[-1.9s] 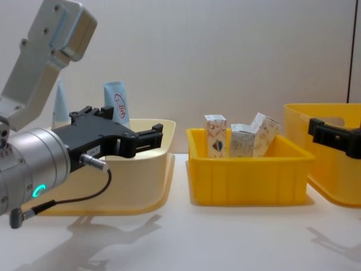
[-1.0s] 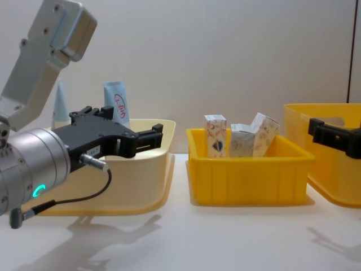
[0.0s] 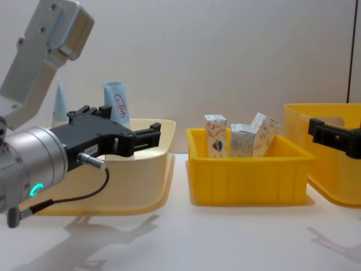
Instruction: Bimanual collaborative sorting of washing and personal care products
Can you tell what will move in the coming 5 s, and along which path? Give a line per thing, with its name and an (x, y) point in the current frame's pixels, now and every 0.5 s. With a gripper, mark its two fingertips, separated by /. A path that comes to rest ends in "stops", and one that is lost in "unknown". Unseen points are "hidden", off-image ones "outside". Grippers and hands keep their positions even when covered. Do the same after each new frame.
blue and white cleanser tube: (118, 132) (118, 132) (118, 132) (118, 132) (118, 132) (118, 132) (114, 131) (114, 109) (115, 87) (143, 64) (180, 53)
left gripper: (107, 110)/(157, 130) (97, 106)/(147, 121) (89, 107)/(139, 117) (86, 114)/(134, 121) (88, 120)/(133, 126) (96, 120)/(134, 125) (105, 122)/(126, 124) (104, 97)/(126, 99) (103, 72)/(125, 73) (129, 51)/(153, 49) (166, 42)/(190, 36)

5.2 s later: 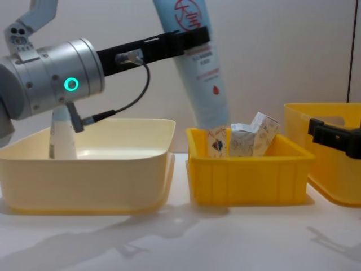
blue and white cleanser tube: (197, 52) (219, 53) (226, 54) (229, 54) (229, 54) (229, 54) (226, 55) (223, 56) (223, 56) (223, 58) (259, 62)
left gripper: (184, 41)/(206, 34) (209, 39)/(231, 33) (216, 38)/(238, 32) (218, 38)/(241, 32) (218, 38)/(241, 32) (218, 38)/(241, 32) (218, 38)/(241, 32) (217, 38)/(241, 32) (213, 40)/(245, 30) (200, 44)/(252, 27) (197, 45)/(256, 26)
right gripper: (312, 126)/(360, 124) (307, 118)/(359, 113) (315, 92)/(360, 90) (304, 88)/(352, 84) (263, 100)/(309, 87) (223, 108)/(269, 88) (212, 109)/(249, 93) (200, 109)/(228, 98) (199, 108)/(227, 98) (202, 108)/(226, 100) (242, 106)/(265, 100)

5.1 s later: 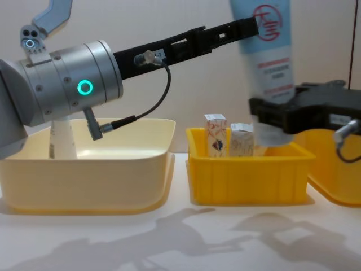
blue and white cleanser tube: (267, 63) (323, 32) (352, 10) (360, 22) (360, 50) (360, 75) (359, 99) hidden hidden hidden hidden
left gripper: (196, 45)/(256, 26) (196, 45)/(256, 25) (196, 45)/(256, 25) (196, 45)/(256, 25) (196, 45)/(256, 25) (196, 45)/(256, 25) (196, 45)/(256, 25) (196, 45)/(256, 25) (196, 45)/(256, 25) (195, 49)/(254, 30) (195, 52)/(252, 35)
right gripper: (252, 106)/(275, 100) (306, 68)/(330, 65) (337, 40)/(356, 40) (350, 50)/(360, 50) (356, 76)/(360, 76) (351, 89)/(360, 89) (344, 99)/(360, 99) (342, 101)/(360, 101) (344, 91)/(360, 91) (352, 56)/(360, 58) (360, 21)/(360, 25)

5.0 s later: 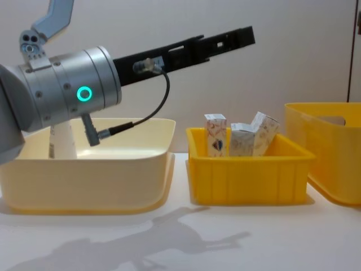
left gripper: (195, 52)/(252, 35) (178, 81)/(228, 79) (153, 100)/(200, 110) (123, 109)/(173, 127) (113, 110)/(163, 130) (108, 111)/(159, 131) stops
right gripper: (360, 21)/(360, 25) (337, 70)/(360, 72) (318, 113)/(360, 112) (312, 127)/(360, 124) (297, 124)/(349, 121) (280, 120)/(332, 116) (262, 116)/(312, 114) (241, 116)/(288, 115) (227, 123)/(272, 120) (219, 128)/(261, 125) (222, 132)/(257, 130)

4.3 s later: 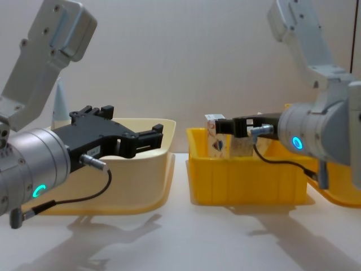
white patterned carton: (241, 154) (240, 153) (238, 152) (237, 151) (256, 109) (287, 90) (321, 76) (355, 62) (360, 80) (360, 90) hidden
right gripper: (218, 126)/(263, 124) (221, 131)/(259, 128) (224, 135)/(255, 132) (227, 139)/(250, 137) (246, 93)/(270, 91) (279, 73)/(299, 71) (316, 58)/(330, 58) (353, 44)/(360, 44) (355, 63)/(360, 63) (349, 75)/(360, 75) (342, 78)/(360, 78)

